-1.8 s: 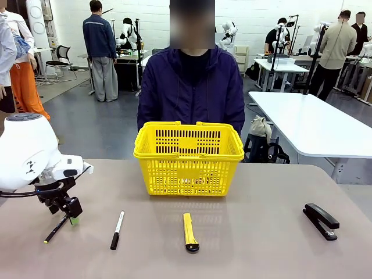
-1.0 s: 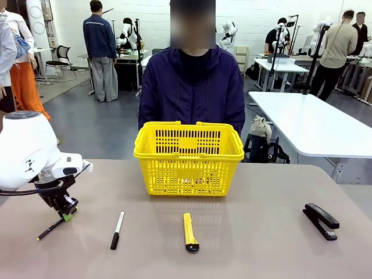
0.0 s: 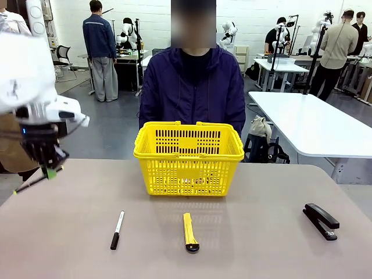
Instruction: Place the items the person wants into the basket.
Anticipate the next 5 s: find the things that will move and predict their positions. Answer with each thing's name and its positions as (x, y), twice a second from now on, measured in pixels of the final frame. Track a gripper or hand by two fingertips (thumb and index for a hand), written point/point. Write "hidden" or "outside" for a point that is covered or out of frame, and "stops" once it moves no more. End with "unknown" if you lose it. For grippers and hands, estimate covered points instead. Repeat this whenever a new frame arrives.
black pen with yellow ends: (39, 180) (42, 152) (44, 147) (44, 147) (113, 127) (164, 125) (176, 124) (177, 124) (178, 128) (177, 138) (178, 148)
robot's left gripper: (55, 179)/(52, 178) (60, 144)/(56, 142) (60, 143)/(57, 142) (62, 143)/(59, 142) (128, 126)/(125, 124) (177, 127)/(176, 124) (188, 125)/(187, 123) (188, 125)/(187, 123) (188, 129)/(187, 127) (189, 141)/(188, 139) (188, 151)/(187, 149)

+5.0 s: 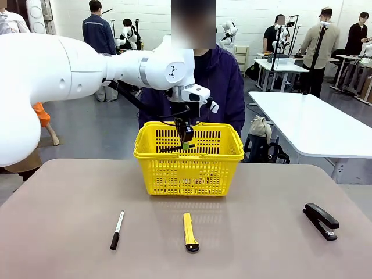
black pen with yellow ends: (178, 148) (178, 156) (178, 158) (180, 177) (181, 180) stops
robot's left gripper: (188, 151)/(187, 149) (188, 158)/(187, 156) (190, 159)/(185, 151) (191, 159)/(185, 149) (191, 158)/(184, 147) (181, 144)/(177, 134) (130, 135)/(128, 122) (103, 153)/(102, 135) (94, 149)/(91, 133) (97, 151)/(95, 134) (92, 150)/(91, 133)

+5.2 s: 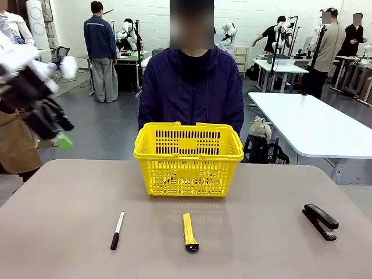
person's hand: outside outside outside outside (235, 109)/(239, 111) (242, 73)/(246, 73) (217, 93)/(219, 95) (193, 154)/(192, 171) (188, 163)/(191, 180) (188, 161)/(191, 179) (188, 160)/(191, 177)
robot's left gripper: (68, 147)/(72, 130) (8, 146)/(22, 130) outside/(20, 131) outside/(19, 133) outside/(20, 132) outside/(20, 132) outside/(20, 132) outside/(19, 133) outside/(19, 133) outside/(21, 133) (77, 156)/(78, 148)

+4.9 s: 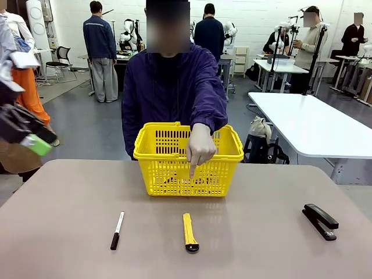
person's hand: (188, 160)/(191, 178) (189, 158)/(190, 175) (192, 155)/(193, 173) (194, 153)/(194, 171) (195, 153)/(194, 170) outside outside (210, 95)/(214, 101) outside outside outside
robot's left gripper: (56, 153)/(64, 143) (135, 181)/(114, 168) (145, 191)/(120, 179) (147, 188)/(122, 177) (148, 190)/(123, 178) (191, 215)/(159, 207) (200, 216)/(169, 213) (205, 218)/(175, 217) (207, 221)/(178, 220) (205, 225)/(177, 224) (205, 226)/(177, 225)

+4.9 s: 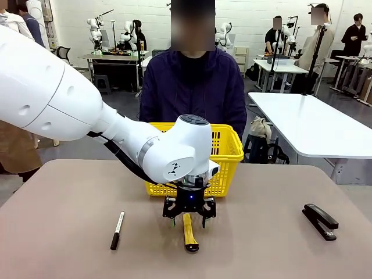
yellow utility knife: (190, 233) (190, 233) (191, 231) (192, 229) (192, 227) (196, 202) (195, 178) (196, 179) (190, 167) (164, 109) (165, 92)
robot's left gripper: (206, 226)/(177, 225) (203, 228)/(178, 227) (201, 230)/(182, 229) (196, 230)/(188, 229) (198, 224)/(190, 223) (204, 199)/(193, 197) (203, 173)/(192, 172) (205, 177)/(194, 175) (203, 167)/(192, 166) (170, 105)/(162, 102) (175, 93)/(168, 89)

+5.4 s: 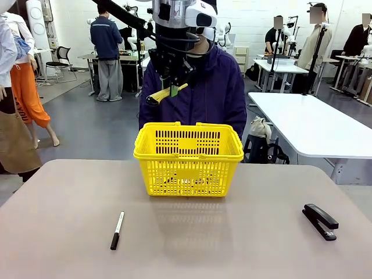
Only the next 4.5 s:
yellow utility knife: (166, 94) (167, 99) (169, 107) (171, 119) (173, 132) (172, 144) (171, 152) (173, 170) (174, 183) (173, 186)
robot's left gripper: (175, 94)/(169, 90) (175, 95)/(169, 91) (177, 110)/(174, 105) (180, 123)/(177, 120) (180, 135)/(178, 132) (179, 147)/(177, 144) (182, 154)/(174, 144) (183, 152)/(176, 143) (185, 152)/(175, 141) (188, 144)/(178, 133)

